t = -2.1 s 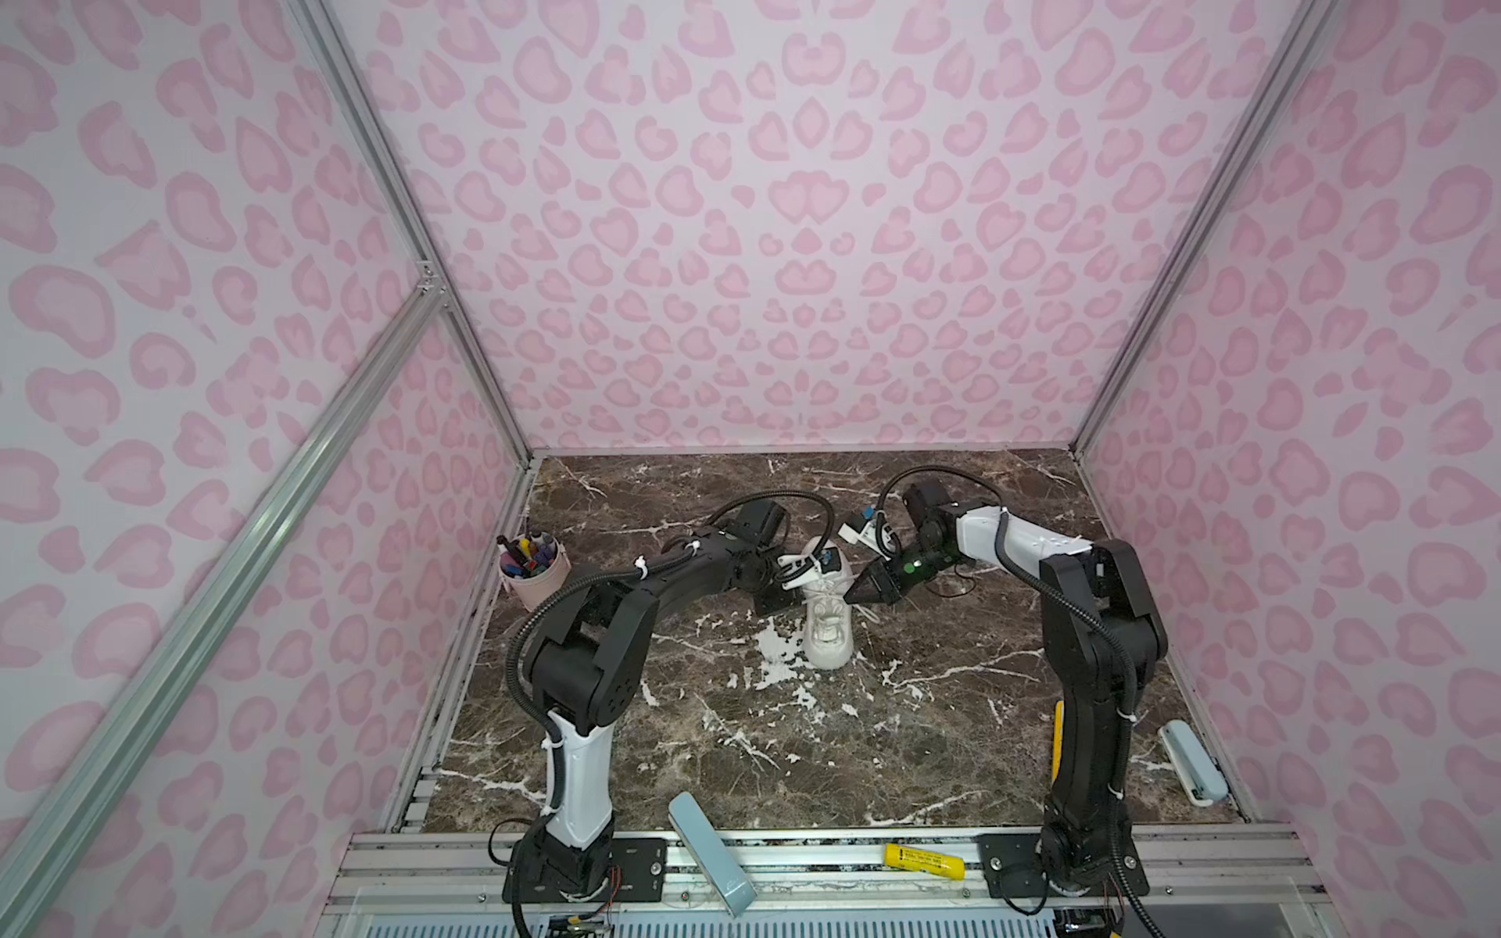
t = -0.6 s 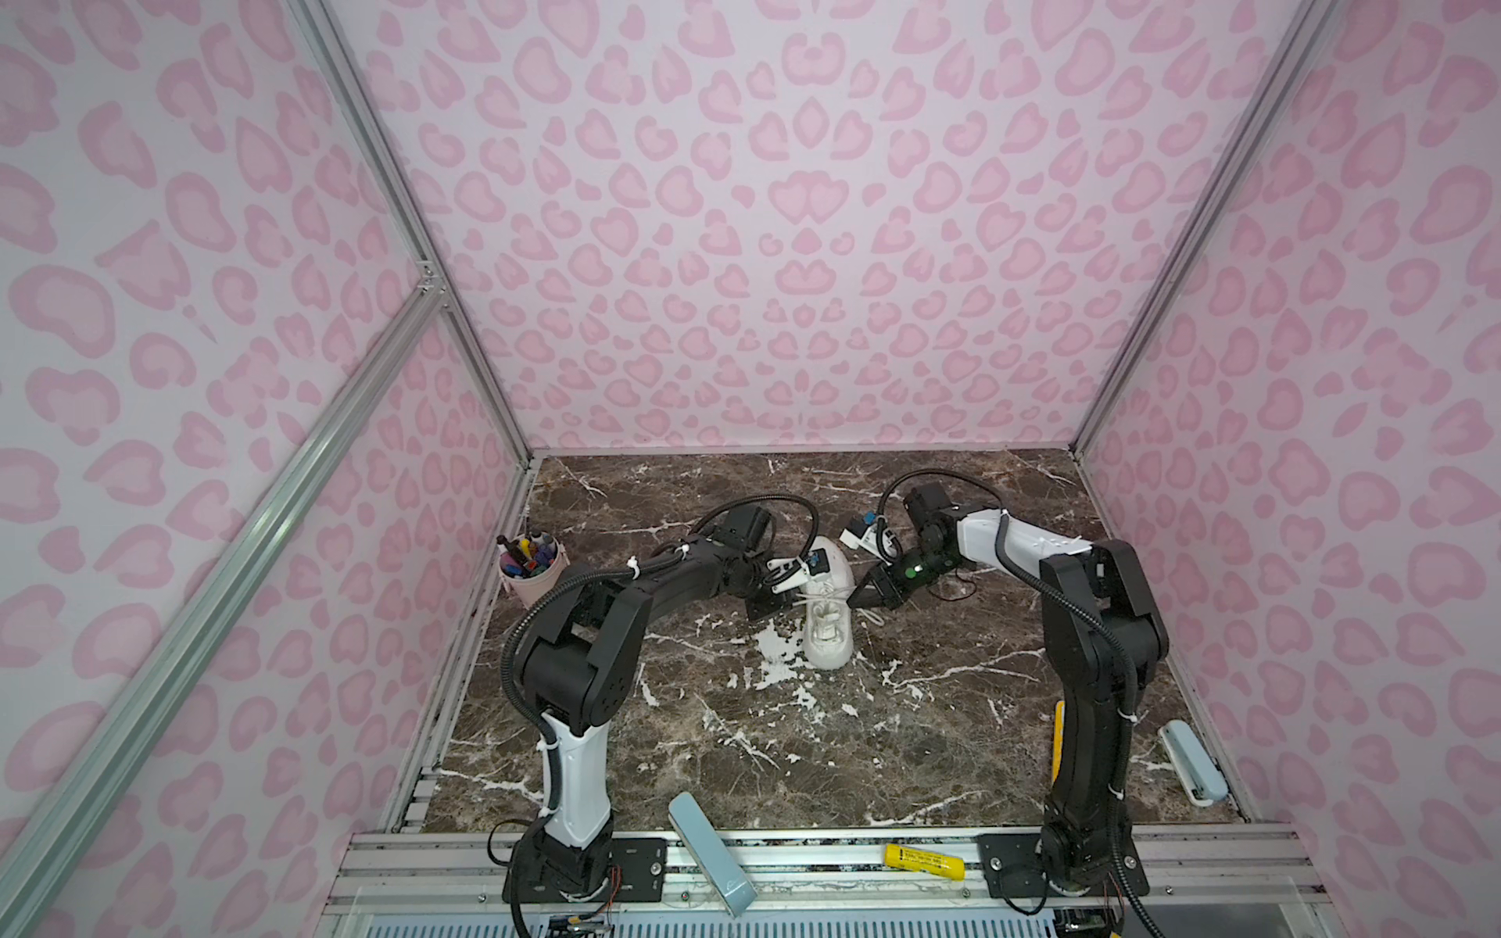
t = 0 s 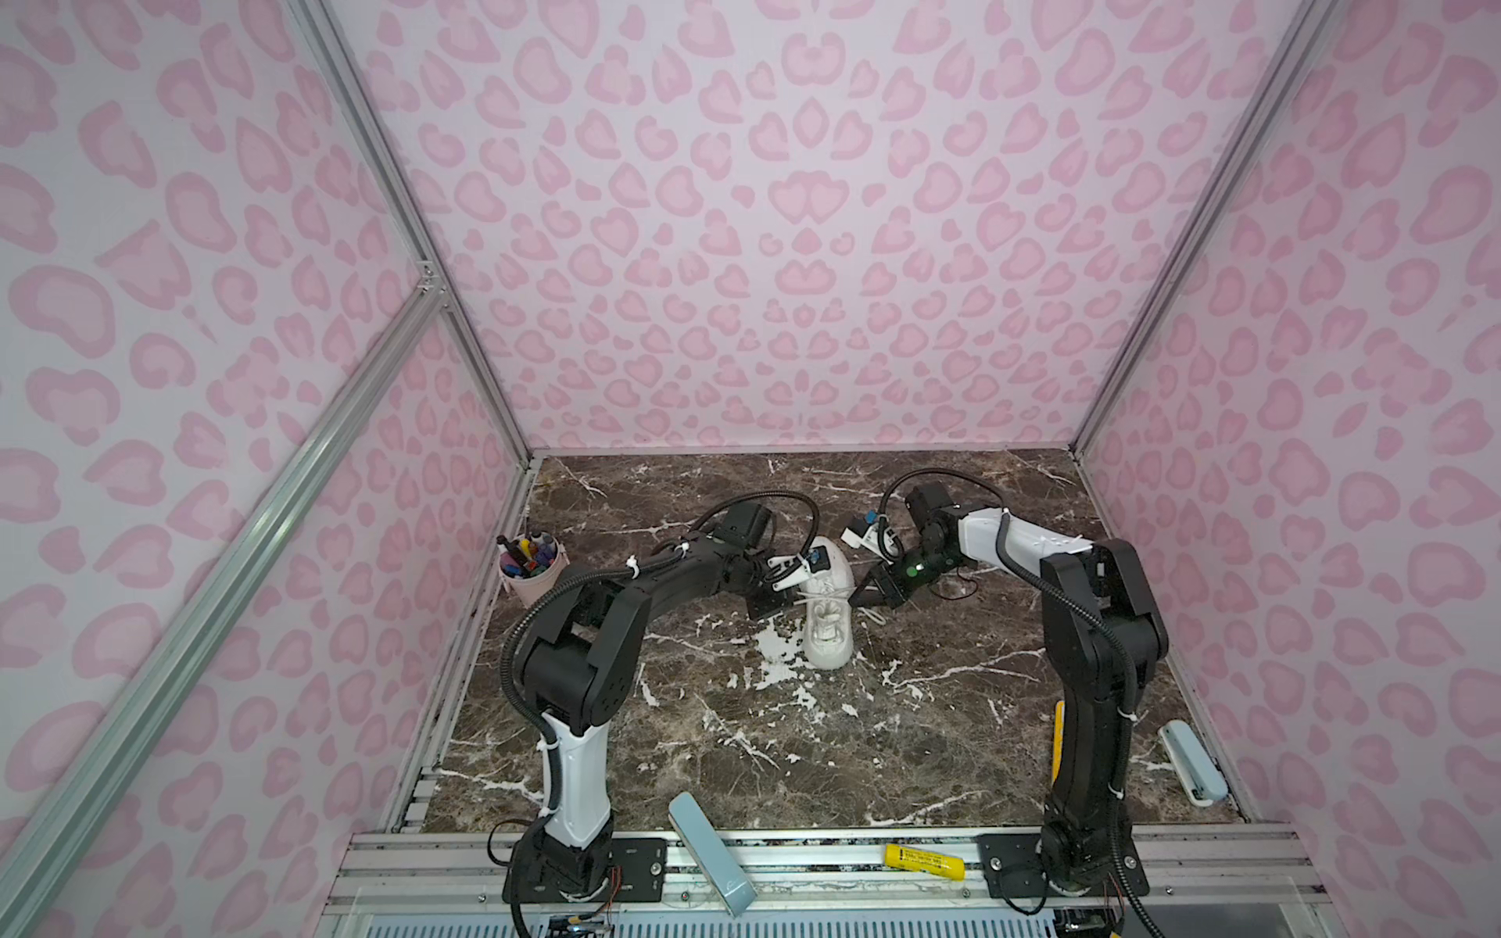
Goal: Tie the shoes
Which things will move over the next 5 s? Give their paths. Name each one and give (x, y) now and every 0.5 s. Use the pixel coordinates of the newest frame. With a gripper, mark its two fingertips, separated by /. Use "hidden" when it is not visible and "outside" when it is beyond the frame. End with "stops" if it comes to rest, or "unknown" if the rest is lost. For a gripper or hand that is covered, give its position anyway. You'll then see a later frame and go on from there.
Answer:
robot's left gripper: (790, 596)/(790, 598) (789, 600)/(789, 601) (785, 599)/(786, 601) (772, 597)/(773, 599) (756, 557)/(776, 604) (731, 551)/(768, 585) (727, 577)/(770, 600) (767, 608)/(789, 626) (785, 619)/(796, 629) stops
robot's right gripper: (856, 605)/(857, 605) (857, 607)/(857, 607) (860, 608)/(860, 608) (861, 617)/(866, 613) (874, 604)/(883, 598) (888, 587)/(900, 581) (872, 595)/(888, 588) (848, 584)/(863, 577) (833, 592)/(846, 583) stops

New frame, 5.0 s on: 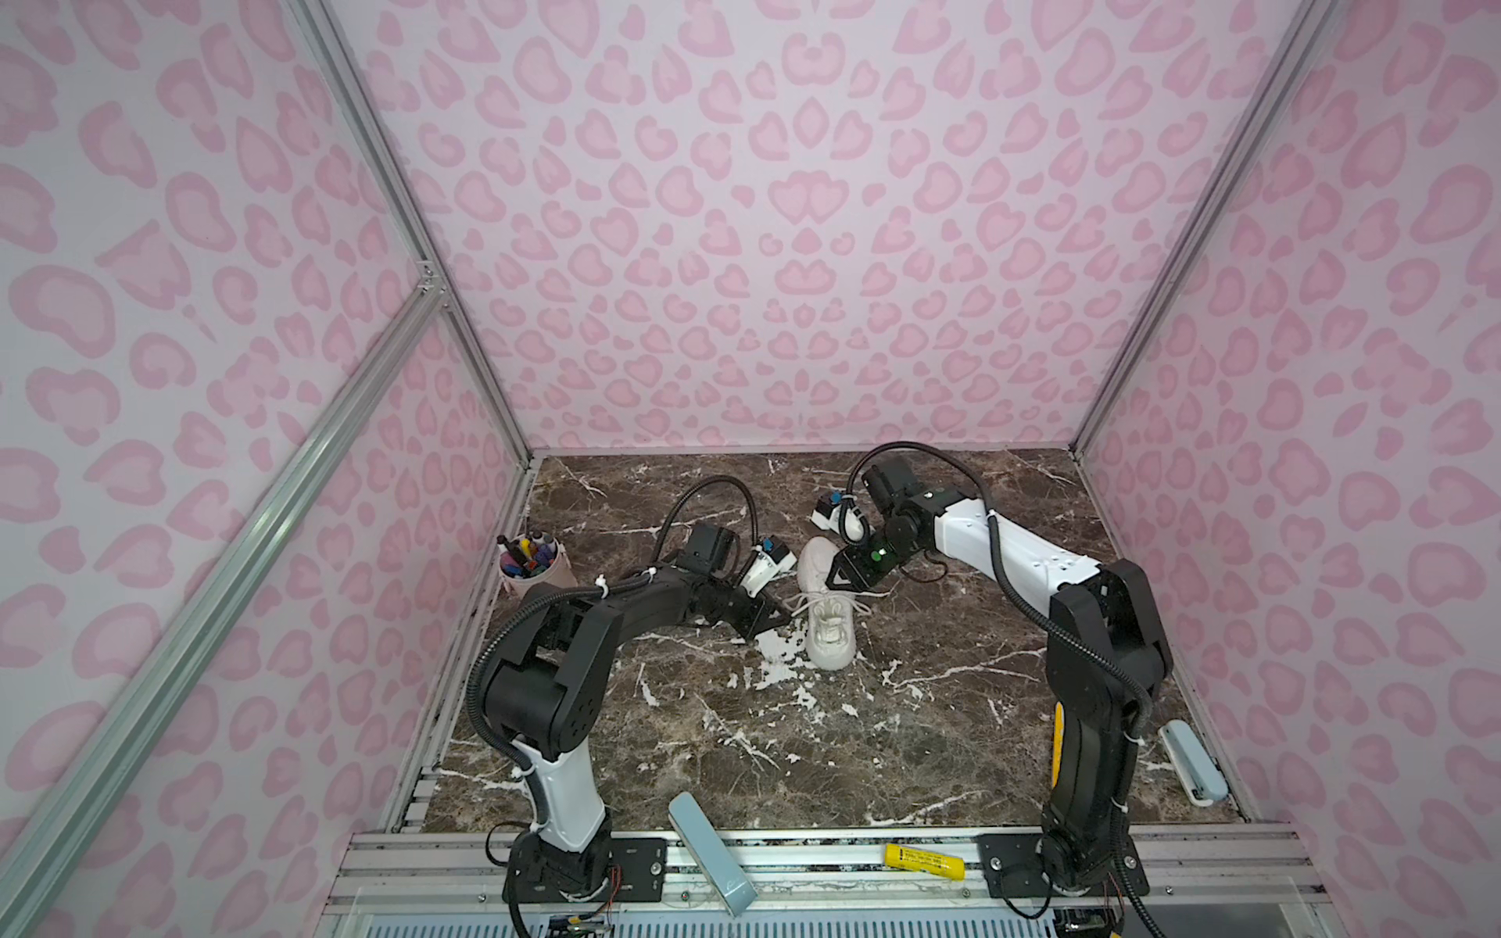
robot's left gripper: (790, 620)/(790, 621) (788, 622)/(789, 623) (783, 622)/(784, 623) (774, 622)/(775, 622) (765, 619)/(765, 619) (763, 610)/(789, 625) (712, 554)/(758, 574) (605, 532)/(665, 530) (560, 559)/(620, 547) (569, 591)/(626, 582) (579, 574)/(635, 569)
robot's right gripper: (828, 586)/(839, 576) (819, 593)/(831, 584) (816, 600)/(827, 590) (820, 601)/(832, 591) (822, 602)/(833, 592) (818, 583)/(830, 573) (858, 556)/(889, 541) (952, 554)/(1008, 552) (1010, 571)/(1072, 584) (1015, 577)/(1076, 593) (997, 563)/(1057, 573)

